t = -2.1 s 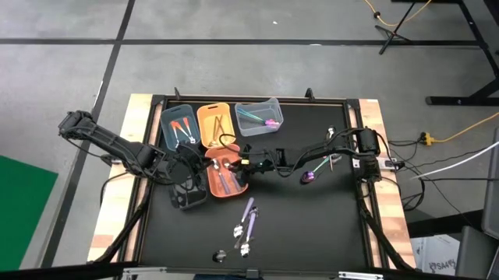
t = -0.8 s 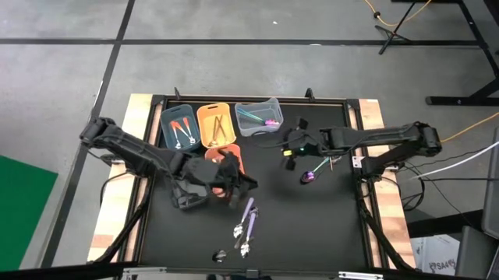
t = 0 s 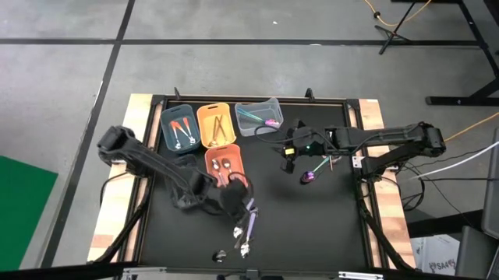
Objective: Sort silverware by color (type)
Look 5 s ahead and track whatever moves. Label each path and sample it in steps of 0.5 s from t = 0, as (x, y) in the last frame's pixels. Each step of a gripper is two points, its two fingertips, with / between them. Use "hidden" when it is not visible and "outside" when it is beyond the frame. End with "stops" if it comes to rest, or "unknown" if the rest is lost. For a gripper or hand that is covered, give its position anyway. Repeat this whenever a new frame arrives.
robot's left gripper: (246, 211)/(248, 213) (238, 233)/(239, 234) (244, 224)/(248, 226) (241, 216)/(245, 218) (242, 215)/(246, 217) (243, 215)/(247, 217) (243, 215)/(247, 217) (242, 219)/(246, 220) (239, 216)/(242, 217) (237, 217)/(239, 217) (235, 213)/(236, 214)

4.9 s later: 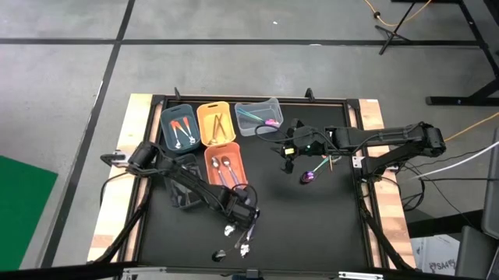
robot's left gripper: (236, 215)/(238, 216) (237, 213)/(239, 214) (236, 220)/(237, 221) (244, 216)/(244, 216) (247, 215)/(250, 218) stops

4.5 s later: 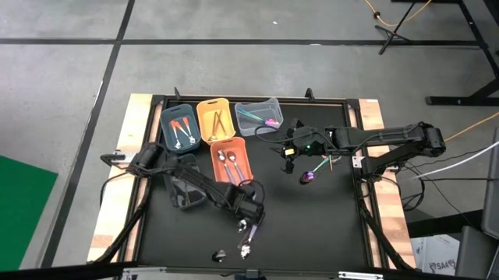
purple-handled spoon: (244, 212) (243, 212) (242, 212) (240, 214) (239, 205) (235, 191) (232, 177) (229, 170) stops
robot's left gripper: (245, 211)/(250, 214) (245, 212)/(249, 215) (246, 213)/(247, 214) (243, 214)/(244, 215) (242, 200)/(243, 201) (241, 172)/(241, 174) (240, 155)/(240, 157) (232, 157)/(231, 159) (225, 158)/(224, 160) (226, 161)/(224, 164) (224, 161)/(221, 164)
robot's right gripper: (271, 148)/(273, 142) (271, 148)/(273, 142) (271, 148)/(273, 142) (271, 148)/(273, 142) (280, 138)/(282, 132) (290, 129)/(293, 123) (292, 131)/(295, 125) stops

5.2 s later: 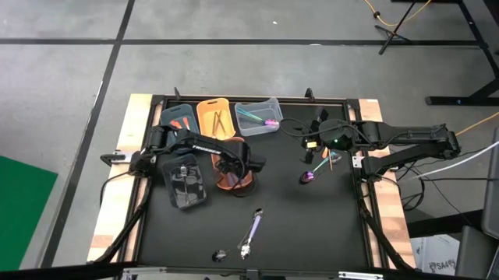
robot's left gripper: (224, 161)/(222, 164) (236, 156)/(234, 159) (234, 139)/(234, 143) (227, 142)/(227, 147) (230, 150)/(230, 154) (231, 150)/(232, 154) stops
robot's right gripper: (291, 134)/(293, 128) (297, 123)/(301, 118) (313, 116)/(317, 111) (323, 136)/(328, 133) (329, 149)/(333, 147) (328, 154)/(333, 152) (328, 153)/(333, 151) (328, 152)/(333, 150) (329, 153)/(334, 151) (326, 153)/(331, 151) (328, 152)/(328, 152)

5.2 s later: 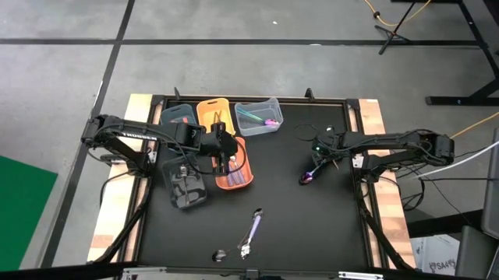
gold spoon: (329, 152) (320, 150) (310, 148) (299, 147) (279, 152) (271, 156) stops
robot's left gripper: (234, 149)/(234, 154) (234, 149)/(234, 154) (234, 146)/(235, 150) (233, 137)/(234, 141) (248, 139)/(250, 142) (256, 141)/(258, 143) (265, 155)/(267, 157) (267, 157)/(269, 159) (271, 161)/(272, 163) stops
robot's right gripper: (328, 152)/(329, 152) (323, 146)/(323, 146) (306, 137)/(306, 136) (285, 144)/(285, 144) (273, 145)/(273, 144) (269, 156)/(269, 156) stops

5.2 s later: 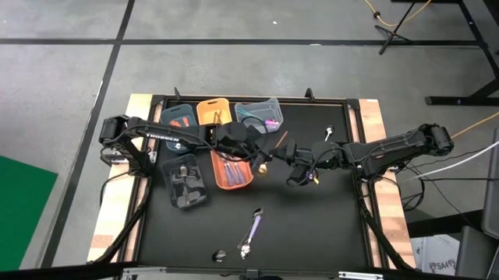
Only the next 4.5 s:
gold spoon: (272, 153) (265, 138) (242, 122) (222, 123) (219, 126) stops
robot's left gripper: (271, 158)/(271, 159) (267, 142)/(267, 143) (244, 122)/(244, 122) (216, 120)/(217, 120) (212, 128)/(213, 128) stops
robot's right gripper: (270, 154)/(269, 153) (275, 142)/(273, 140) (284, 133)/(284, 129) (287, 136)/(287, 132) (287, 136)/(287, 132) (287, 137)/(287, 132) (287, 137)/(287, 132) (298, 143)/(302, 139) (309, 161)/(314, 161) (318, 166)/(323, 167)

